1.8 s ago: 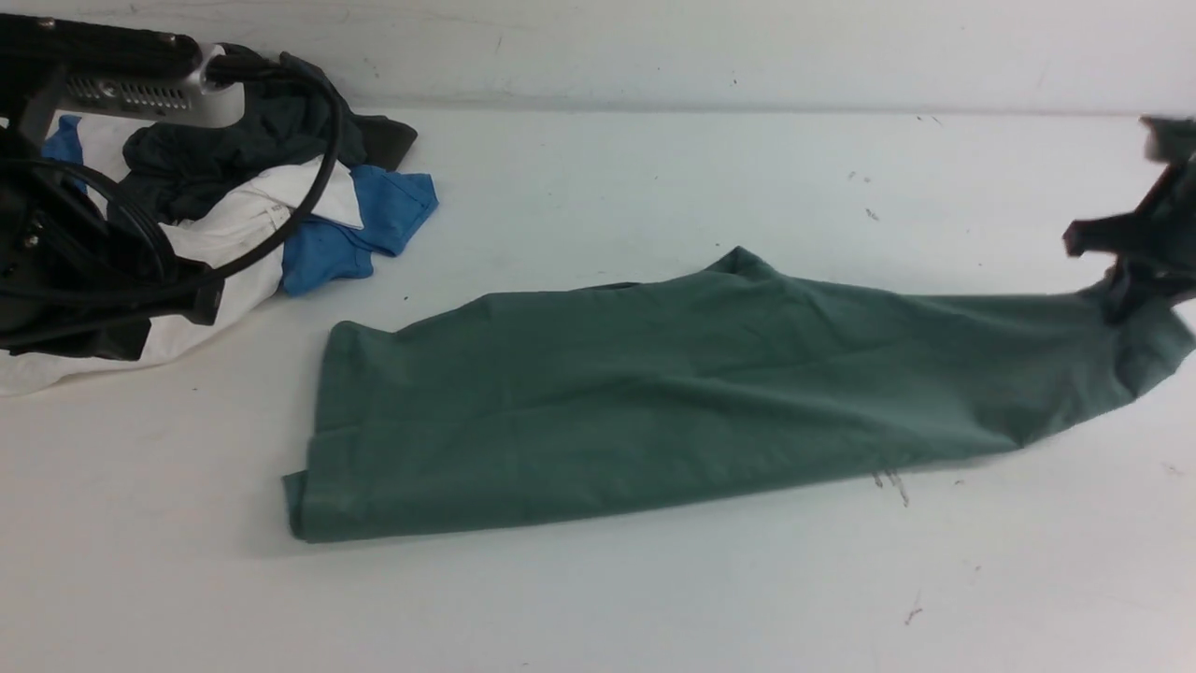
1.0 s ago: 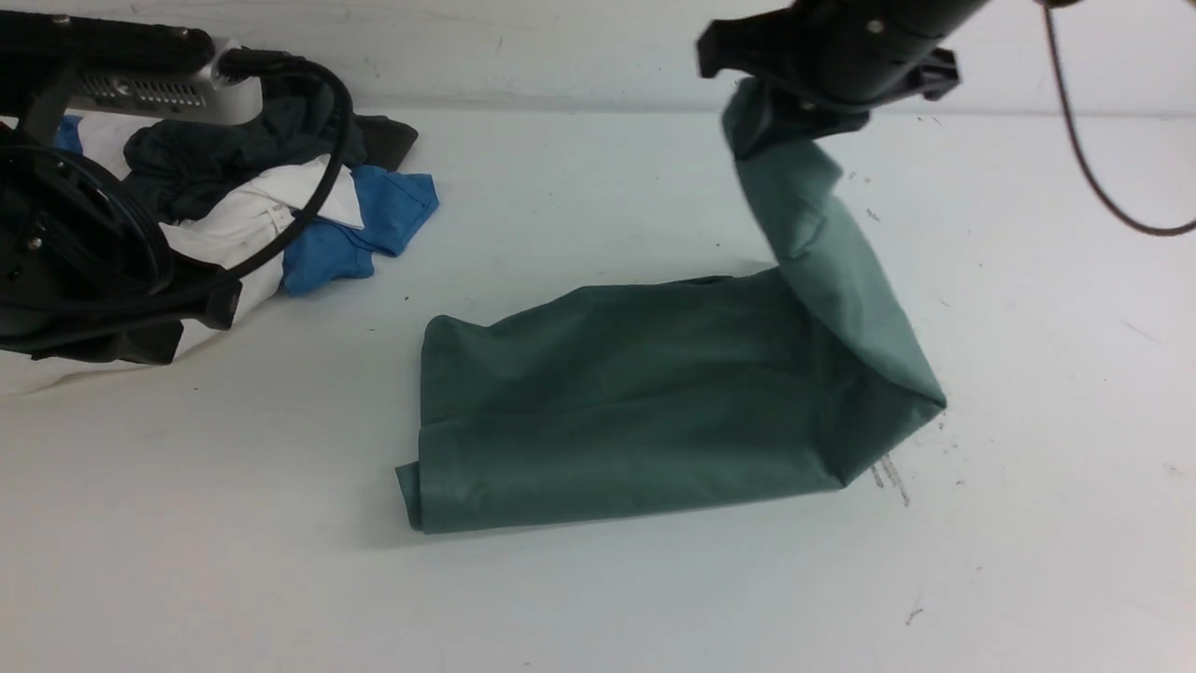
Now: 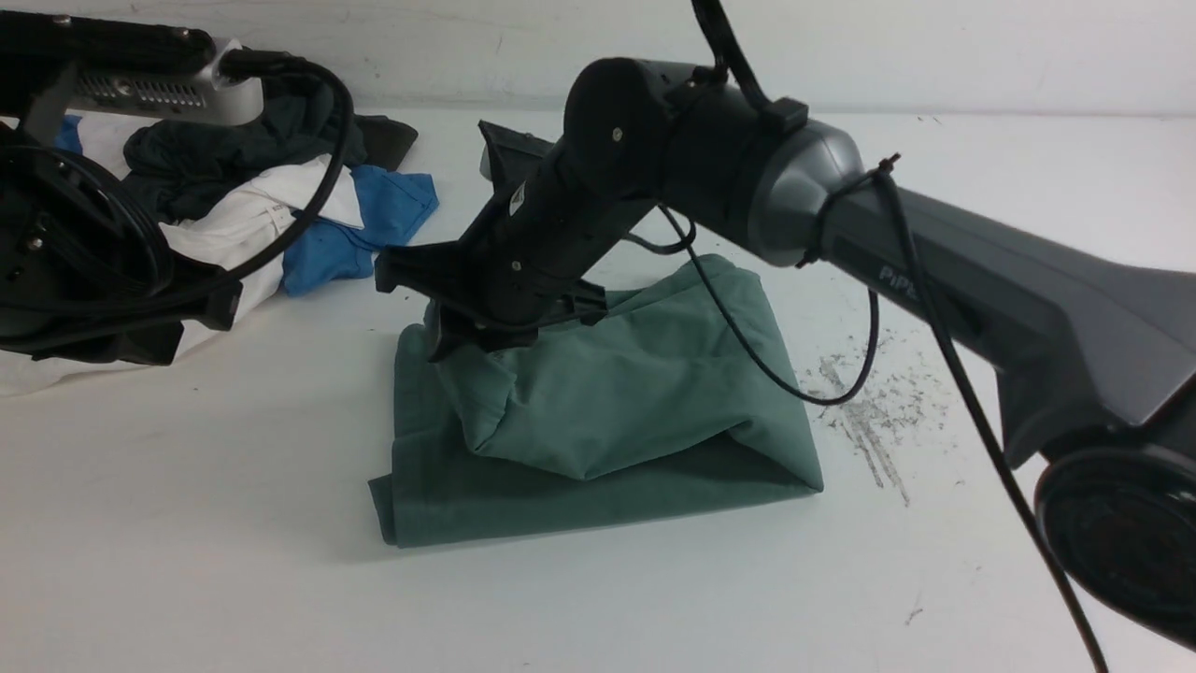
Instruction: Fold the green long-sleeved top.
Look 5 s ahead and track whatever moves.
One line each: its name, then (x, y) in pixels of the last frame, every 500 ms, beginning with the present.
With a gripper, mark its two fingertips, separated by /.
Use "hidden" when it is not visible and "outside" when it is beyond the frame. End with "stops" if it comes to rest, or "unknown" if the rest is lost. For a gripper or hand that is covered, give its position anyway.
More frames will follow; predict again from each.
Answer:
green long-sleeved top: (602, 415) (602, 415) (602, 415) (602, 416) (606, 421) (610, 424) (614, 426) (618, 428) stops
robot's left gripper: (158, 343)/(158, 343) (161, 343)/(161, 343) (395, 376)/(395, 376) (425, 482)/(425, 482) (397, 439)/(397, 439) (445, 499)/(445, 499) (398, 436)/(398, 436) (202, 350)/(203, 350) (216, 384)/(216, 384) (222, 388)/(222, 388) (216, 399)/(216, 399)
robot's right gripper: (425, 340)/(444, 343) (440, 291)/(519, 286) (753, 264)/(755, 263) (734, 453)/(734, 453) (763, 400)/(763, 400) (825, 503)/(825, 503) (889, 422)/(889, 422) (914, 287)/(919, 287) (793, 322)/(837, 322) (774, 398)/(827, 389) (789, 421)/(799, 420)

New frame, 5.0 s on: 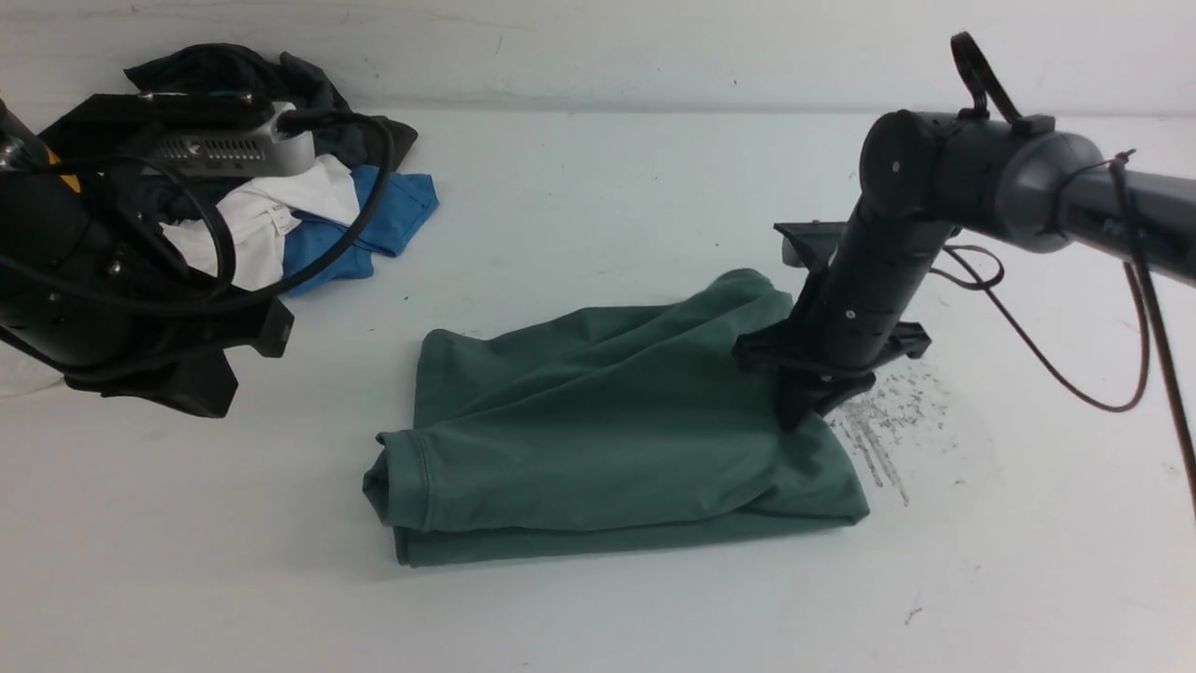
green long-sleeved top: (624, 430) (686, 467) (686, 467) (686, 467) (686, 467) (686, 467) (686, 467) (686, 467) (686, 467) (641, 432) (639, 432)
robot's left gripper: (216, 399)/(216, 399) (179, 389)/(179, 389) (106, 380)/(106, 380) (23, 338)/(23, 338) (98, 293)/(98, 293) (248, 337)/(248, 337) (189, 333)/(189, 333) (189, 333)/(189, 333) (188, 333)/(188, 333) (189, 333)/(189, 333) (191, 344)/(191, 344)
robot's right gripper: (789, 421)/(799, 420) (854, 455)/(875, 452) (953, 334)/(1035, 320) outside outside (900, 235)/(900, 235) (724, 357)/(758, 331) (719, 415)/(756, 373) (733, 367)/(733, 367) (703, 271)/(703, 271) (667, 291)/(692, 273)

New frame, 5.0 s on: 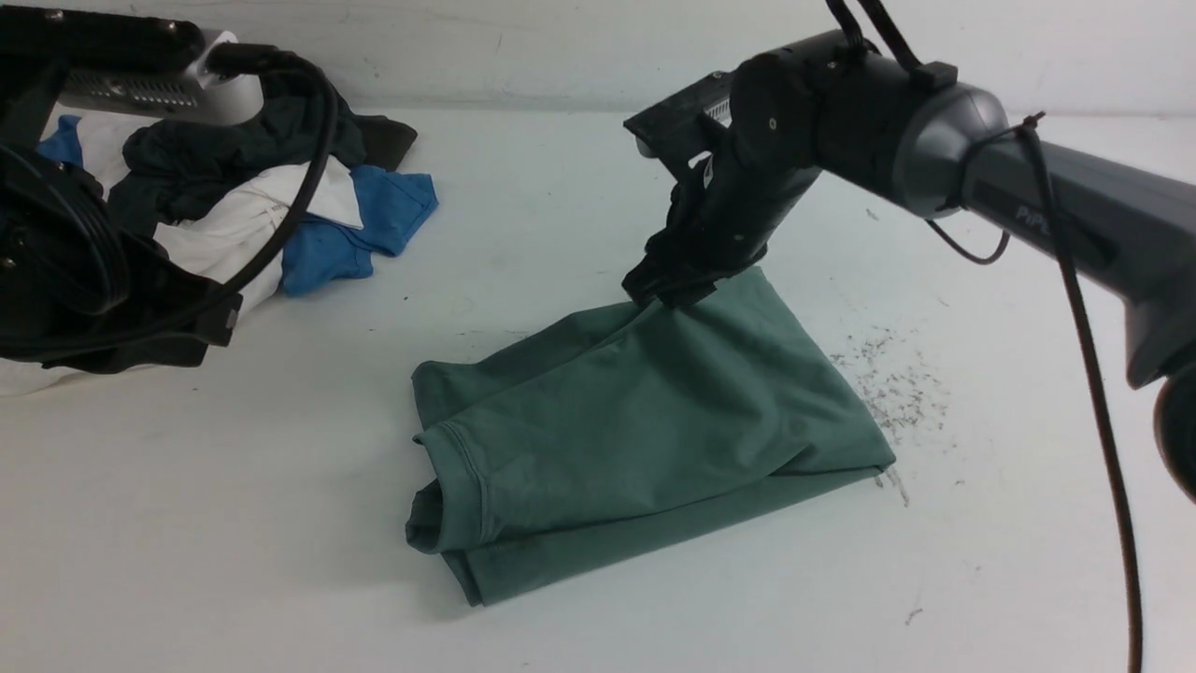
green long-sleeved top: (639, 432) (639, 432) (639, 432) (628, 433) (611, 436) stops
robot's left gripper: (191, 344)/(191, 344) (277, 349)/(277, 349) (529, 488)/(530, 488) (505, 542)/(506, 542) (314, 424)/(314, 424) outside outside outside outside outside outside
robot's right gripper: (667, 291)/(692, 273) (816, 275)/(820, 274) (821, 421)/(821, 421) (846, 435)/(846, 435) (934, 217)/(934, 217) outside outside outside outside outside outside

